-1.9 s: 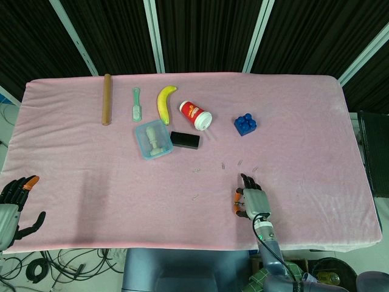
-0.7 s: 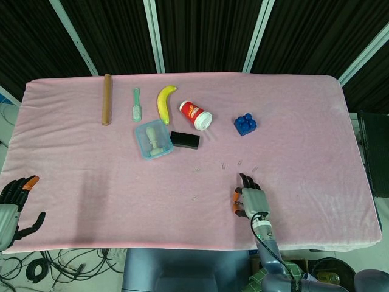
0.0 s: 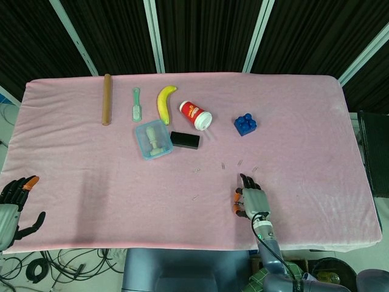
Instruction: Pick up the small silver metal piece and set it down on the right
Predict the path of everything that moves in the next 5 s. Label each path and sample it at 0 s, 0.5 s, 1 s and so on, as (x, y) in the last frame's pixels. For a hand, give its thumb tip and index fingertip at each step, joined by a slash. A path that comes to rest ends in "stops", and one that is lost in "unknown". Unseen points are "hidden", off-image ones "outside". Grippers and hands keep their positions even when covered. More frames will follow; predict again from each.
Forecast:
small silver metal rod: (244, 204) (244, 205) (243, 201) (237, 196) (232, 192) (226, 189) (219, 189) (209, 191) (201, 194) (197, 196) (195, 187)
paper clip: (195, 197) (195, 197) (195, 197) (195, 197) (195, 197) (195, 197) (195, 197) (195, 197) (195, 197) (195, 198) (194, 189)
right robot hand: (235, 204)/(236, 202) (236, 206)/(236, 203) (235, 200)/(236, 197) (234, 195)/(235, 193) (232, 192)/(233, 189) (227, 189)/(227, 186) (220, 188)/(221, 186) (210, 191)/(211, 188) (202, 192)/(203, 189) (198, 195)/(198, 192) (196, 186)/(197, 184)

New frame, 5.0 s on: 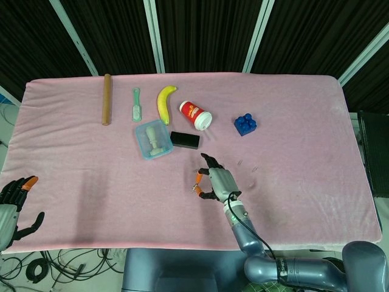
small silver metal rod: (195, 187) (197, 170) (193, 168) (193, 165) (213, 166) (221, 165) (226, 161) (232, 158) (242, 160) stops
paper clip: (194, 189) (196, 172) (192, 171) (191, 168) (212, 169) (220, 167) (224, 164) (230, 160) (240, 162) stops
paper clip: (196, 170) (196, 170) (193, 170) (191, 169) (212, 169) (220, 167) (224, 164) (230, 160) (240, 162) stops
paper clip: (223, 165) hidden hidden hidden (223, 165) (223, 165) (224, 164) (230, 160) (240, 162) stops
right robot hand: (196, 186)/(197, 184) (198, 168)/(199, 165) (194, 165)/(194, 162) (195, 163)/(196, 160) (214, 165)/(215, 162) (223, 162)/(224, 160) (228, 160)/(228, 157) (234, 156)/(235, 154) (244, 157)/(245, 155) stops

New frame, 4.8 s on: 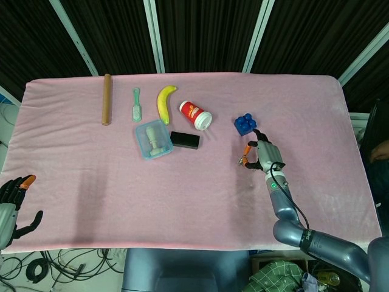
small silver metal rod: (242, 160) (242, 160) (243, 159) (251, 164) (256, 167) (257, 166) (258, 166) (257, 166) (257, 168) (264, 174) (268, 182)
paper clip: (240, 162) (240, 162) (242, 161) (249, 166) (254, 169) (255, 169) (256, 169) (255, 169) (255, 170) (262, 176) (268, 183)
paper clip: (240, 162) (240, 162) (242, 161) (249, 166) (254, 169) (255, 169) (256, 169) (255, 169) (255, 170) (262, 176) (268, 183)
paper clip: (240, 162) (240, 162) (242, 161) (249, 166) (254, 169) (255, 169) (256, 169) (255, 169) (255, 170) (262, 176) (268, 183)
paper clip: (240, 162) (240, 162) (242, 161) (249, 166) (254, 169) (255, 169) (256, 169) (255, 169) (255, 170) (262, 176) (268, 183)
paper clip: (255, 169) (255, 169) (255, 169) (255, 169) (255, 169) (255, 169) (255, 170) (254, 170) (255, 170) (262, 176) (268, 183)
right robot hand: (244, 158)/(245, 155) (244, 158)/(245, 155) (245, 157)/(246, 155) (253, 162)/(255, 159) (259, 165)/(260, 162) (260, 164)/(261, 161) (261, 164)/(262, 161) (260, 164)/(261, 161) (260, 165)/(261, 162) (266, 172)/(267, 170) (270, 181)/(270, 178)

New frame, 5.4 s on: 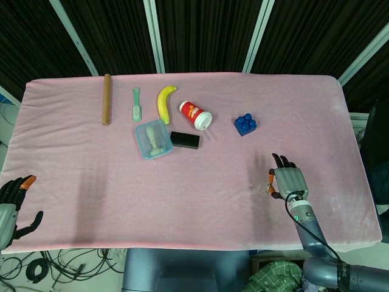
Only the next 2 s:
small silver metal rod: (270, 187) (267, 189) (257, 190) stops
right robot hand: (270, 186)/(270, 183) (263, 190)/(261, 177) (256, 195)/(251, 164) (273, 185)/(271, 150) (308, 204)/(314, 167)

